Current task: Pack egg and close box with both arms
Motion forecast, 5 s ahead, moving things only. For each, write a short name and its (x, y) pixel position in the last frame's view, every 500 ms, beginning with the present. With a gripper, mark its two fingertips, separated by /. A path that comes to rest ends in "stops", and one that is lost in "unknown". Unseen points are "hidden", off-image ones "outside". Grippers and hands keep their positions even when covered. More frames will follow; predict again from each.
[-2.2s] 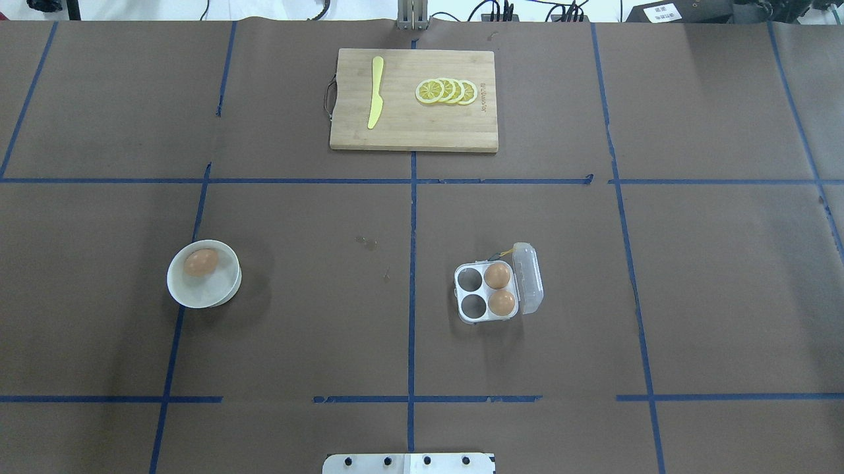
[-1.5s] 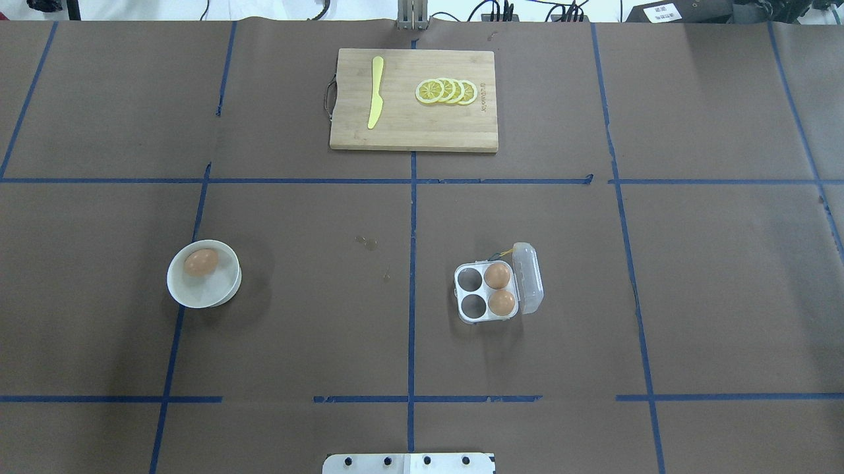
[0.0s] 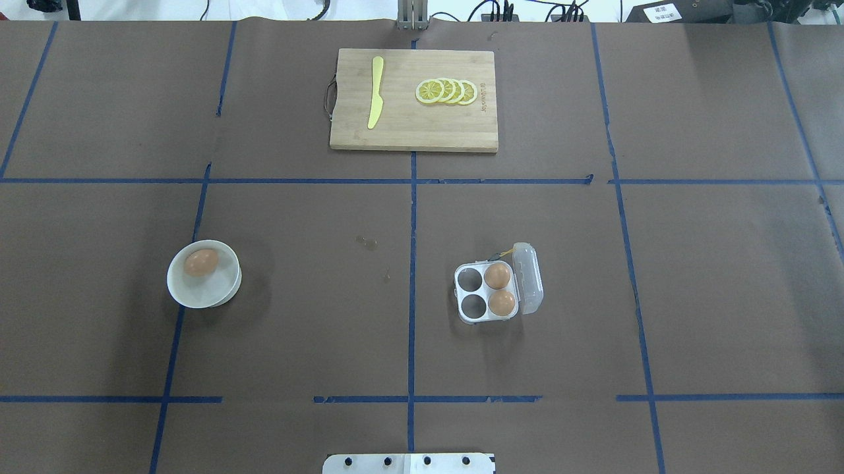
robot's left gripper: outside outside/(6, 217) (25, 191)/(37, 230) (75, 205)/(92, 241) (166, 231)/(192, 261) (202, 243)/(230, 272) (203, 252)/(231, 280) (194, 259)/(220, 286) stops

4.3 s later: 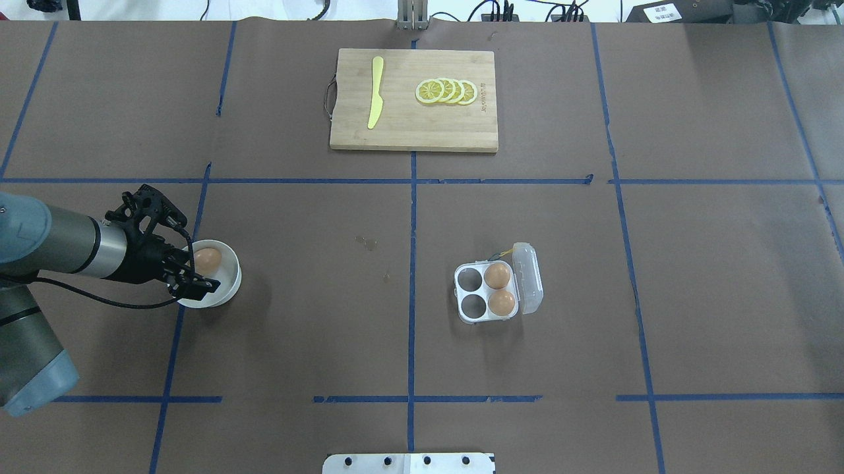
robot's left gripper: (193, 259)/(218, 286) (194, 258)/(219, 285) (194, 258)/(218, 282) (193, 256)/(218, 280) (194, 252)/(218, 275) (195, 253)/(218, 275) (197, 255)/(219, 276) (199, 257)/(220, 278) (202, 257)/(222, 277) (205, 257)/(225, 276) (212, 264)/(231, 281)

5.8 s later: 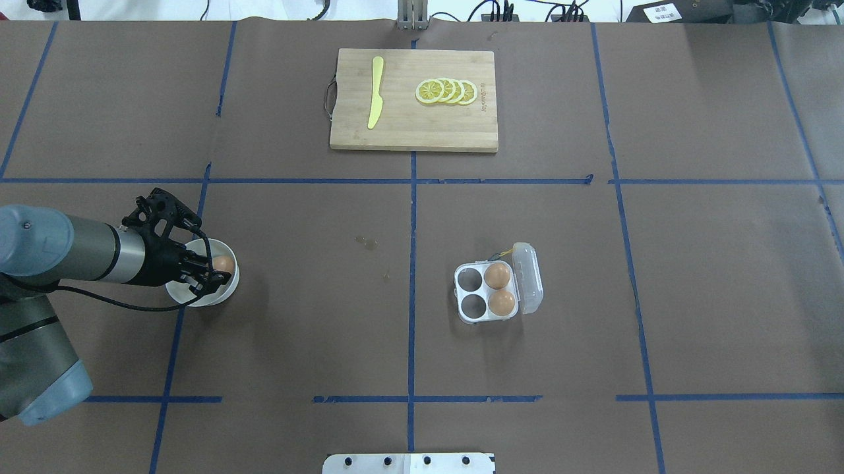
brown egg: (219, 266) (216, 263) (216, 261) (246, 249) (309, 222) (383, 226) (415, 255) (433, 266) (449, 267) (466, 269) (461, 271)
robot's left gripper: (213, 264)/(229, 278) (208, 262)/(224, 277) (211, 260)/(227, 275) (237, 250)/(252, 265) (306, 221)/(322, 233) (379, 221)/(397, 233) (413, 258)/(435, 270) (428, 266)/(450, 280) (454, 269)/(475, 287) (460, 262)/(479, 282) (454, 263)/(472, 283)

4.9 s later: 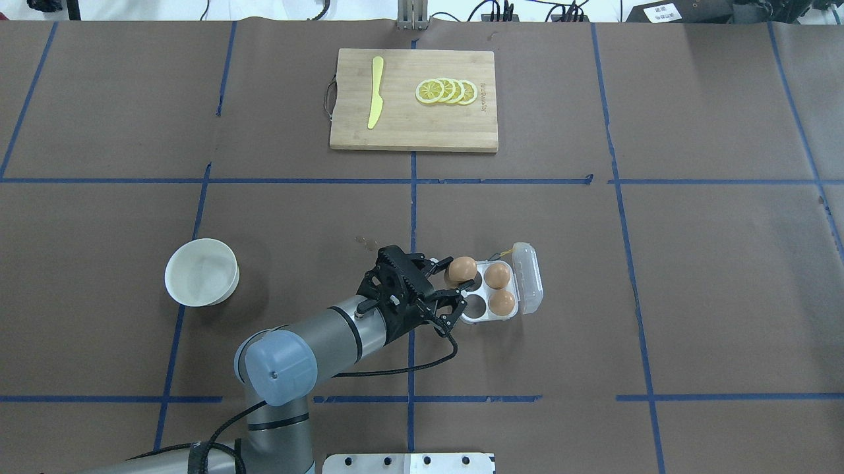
brown egg: (460, 271) (467, 270) (471, 273) (473, 276) (475, 283) (478, 292) stops
robot's left gripper: (454, 263)/(472, 283) (459, 263)/(477, 283) (466, 265)/(484, 285) (466, 269)/(483, 288) (468, 276)/(485, 295) (471, 285)/(488, 305) stops

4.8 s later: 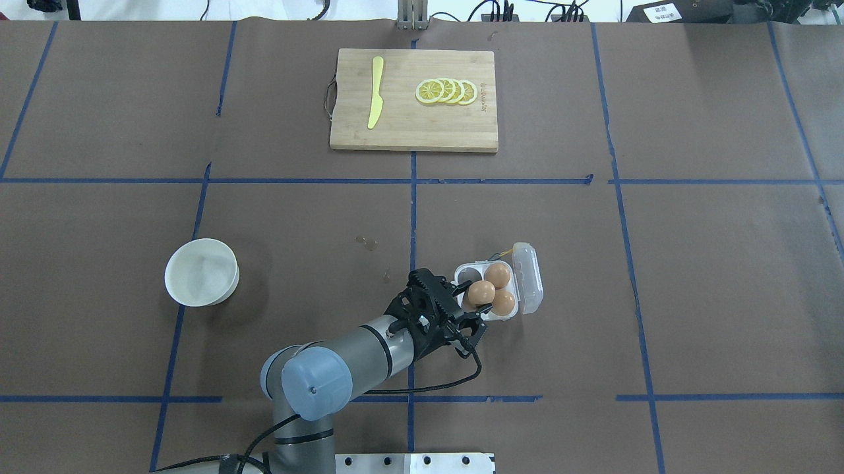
robot's left gripper: (472, 286)/(490, 307) (470, 284)/(491, 309) (468, 281)/(492, 309) (463, 270)/(492, 303) (443, 232)/(472, 270) (327, 168)/(362, 202) (185, 92)/(223, 131) outside/(40, 116) outside outside outside
robot's right gripper: outside outside outside outside outside outside outside outside outside outside (724, 162)/(774, 162)

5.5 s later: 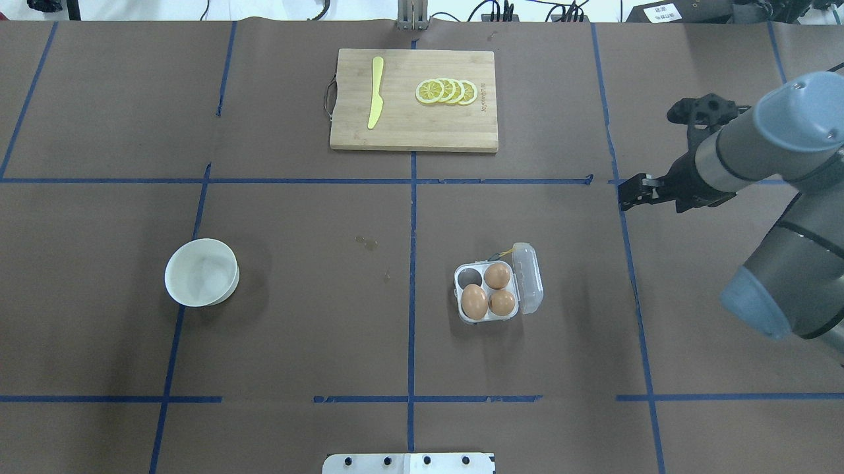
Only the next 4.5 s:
robot's right gripper: (623, 209)/(674, 211) (545, 273)/(595, 273) (487, 262)/(540, 266) (532, 220)/(587, 222) (660, 186)/(715, 176) (806, 181)/outside outside outside outside outside

